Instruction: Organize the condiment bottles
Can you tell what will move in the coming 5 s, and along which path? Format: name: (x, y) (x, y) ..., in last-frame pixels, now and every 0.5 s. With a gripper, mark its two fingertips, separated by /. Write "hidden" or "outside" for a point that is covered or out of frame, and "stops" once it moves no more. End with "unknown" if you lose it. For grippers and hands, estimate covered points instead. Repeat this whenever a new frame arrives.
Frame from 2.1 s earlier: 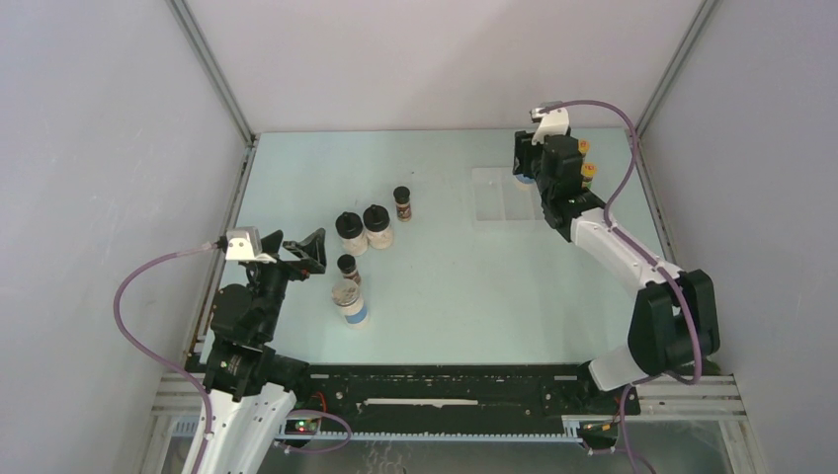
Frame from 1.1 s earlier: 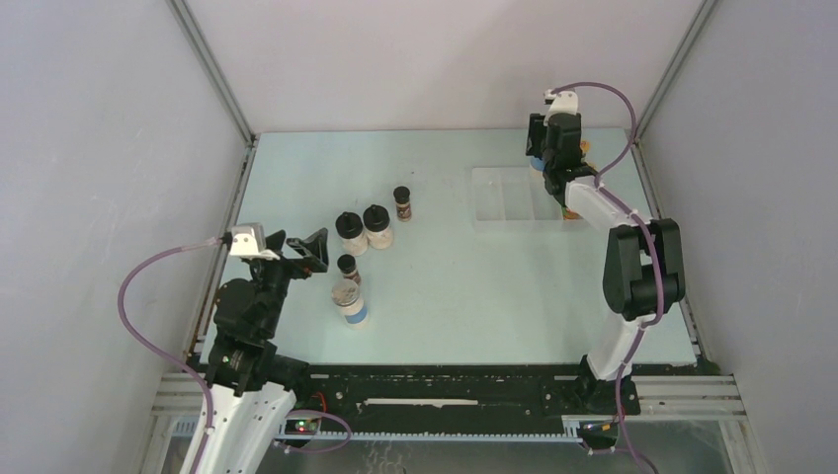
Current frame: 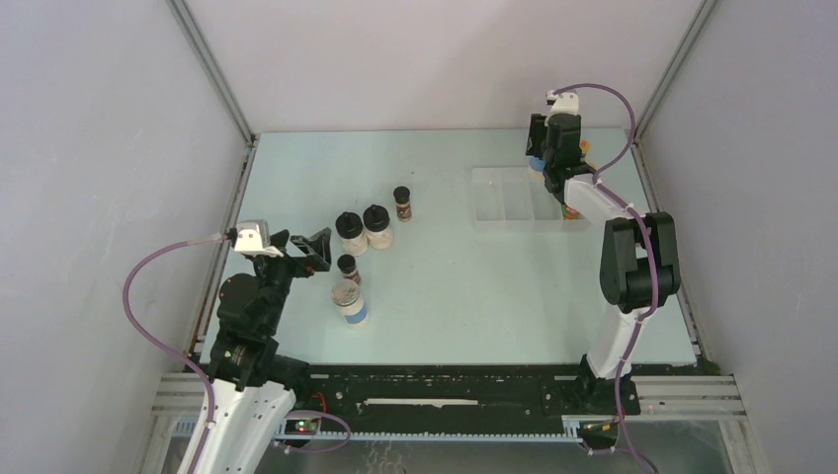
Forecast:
blue-label jar with silver lid: (541, 152) (541, 153) (541, 156) (541, 157) (541, 170) stops
robot's right gripper: (536, 136)/(559, 137) (536, 137)/(559, 138) (535, 140)/(559, 141) (535, 141)/(559, 142) (535, 157)/(558, 157) (535, 158)/(558, 159) (535, 158)/(558, 159) stops

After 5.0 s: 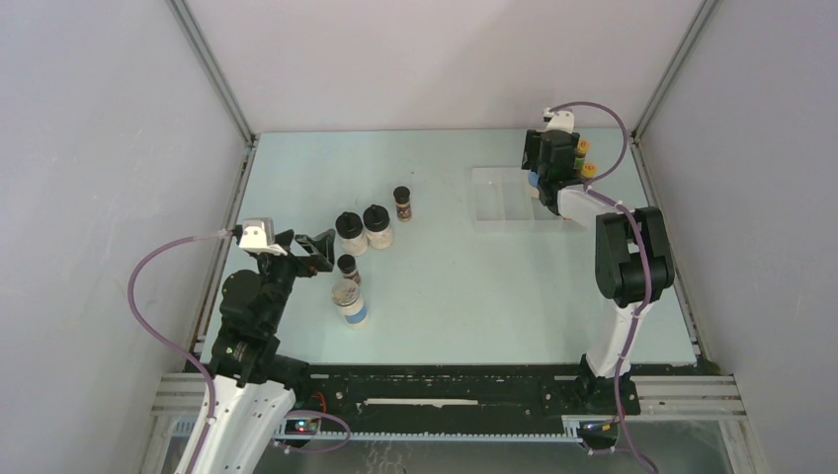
robot's left gripper: (294, 230)/(332, 229) (291, 230)/(330, 229) (289, 230)/(327, 229) (280, 231)/(319, 229) (277, 232)/(316, 229) stops
robot's right gripper: (531, 152)/(558, 154) (537, 133)/(566, 135) (471, 156)/(502, 147) (395, 273)/(415, 245) (363, 342)/(373, 304) (343, 335)/(353, 293) (343, 317)/(354, 277) (343, 305)/(354, 268) (341, 309)/(351, 273) (339, 314)/(348, 278) (337, 308)/(345, 277)

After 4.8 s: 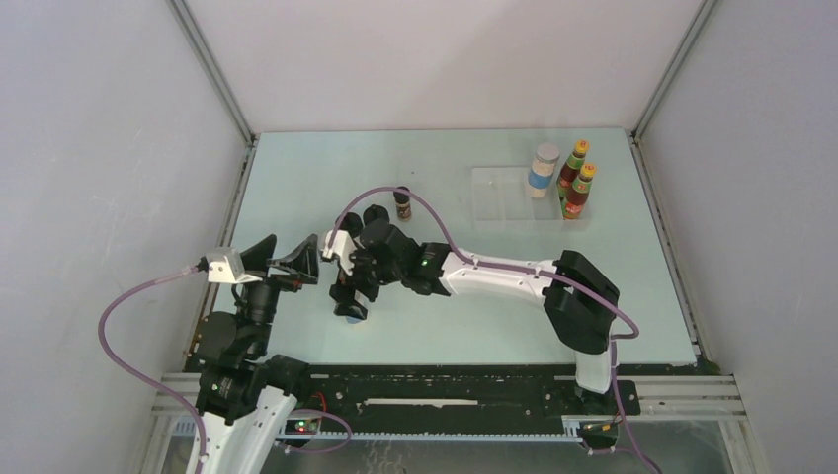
blue-label jar with silver lid: (350, 302) (352, 304) (353, 304) (365, 279) (415, 214) (477, 194) (528, 189) (538, 186) (545, 184) (547, 187) (546, 192)
robot's right gripper: (336, 310)/(344, 276) (340, 305)/(346, 283) (341, 305)/(347, 282) (351, 280)/(359, 257) (403, 212)/(420, 193) (473, 169)/(497, 158) (516, 170)/(541, 166) (541, 169)/(567, 169) (544, 164)/(569, 166) (541, 169)/(565, 171) (540, 174)/(563, 176)

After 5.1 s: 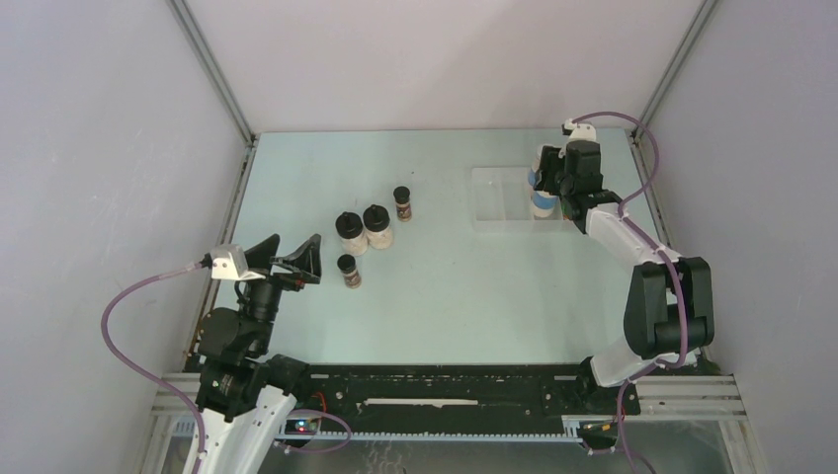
robot's left gripper: (278, 234)/(316, 233) (278, 234)/(316, 233) (278, 234)/(317, 234) (279, 234)/(317, 234) (279, 234)/(317, 234) (279, 234)/(317, 234) (279, 234)/(317, 234) (281, 234)/(318, 234) (284, 227)/(320, 226) (302, 220)/(337, 212) (312, 222)/(349, 212)
robot's right gripper: (540, 174)/(564, 176) (539, 178)/(563, 180) (539, 180)/(563, 183) (539, 180)/(563, 183) (540, 180)/(565, 183) (539, 179)/(568, 183) (540, 173)/(570, 177) (533, 150)/(567, 152) (438, 182)/(466, 165) (407, 219)/(428, 195) (416, 213)/(438, 191)

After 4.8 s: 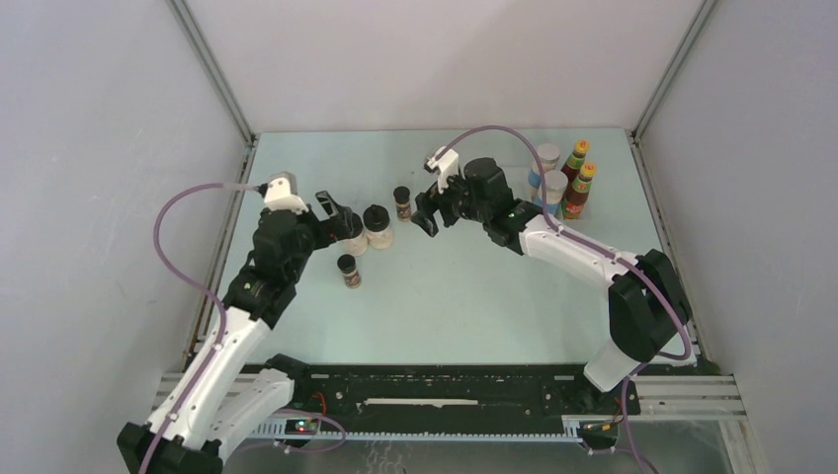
robot's left gripper: (311, 219)/(347, 209) (311, 226)/(349, 216) (316, 229)/(353, 220) (314, 226)/(352, 217) (299, 213)/(338, 202) (293, 211)/(333, 200) stops
robot's right gripper: (413, 217)/(434, 194) (413, 216)/(433, 195) (412, 219)/(432, 200) (399, 225)/(417, 204) (378, 225)/(392, 203) (370, 232)/(382, 210) (368, 230)/(380, 208) (367, 228)/(379, 205) stops

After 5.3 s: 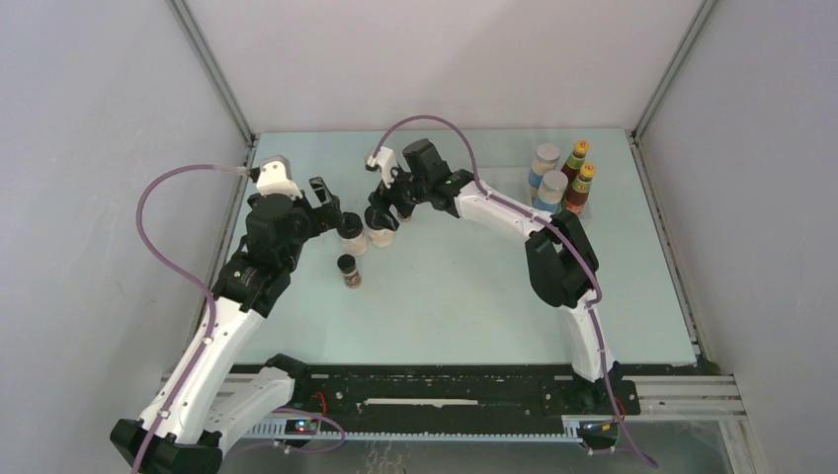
white shaker with black cap: (380, 225) (380, 225) (380, 225) (379, 226) (379, 227) (386, 226) (405, 212) (424, 198) (453, 181) (494, 166) (504, 170)
robot's right gripper: (373, 223)/(386, 200) (371, 216)/(384, 193) (373, 225)/(385, 203) (371, 230)/(382, 210) (372, 227)/(381, 210) (375, 234)/(385, 215) (385, 222)/(396, 202) (401, 206)/(415, 185) (448, 179)/(468, 164) (484, 162)/(508, 153) (501, 160)/(525, 158)

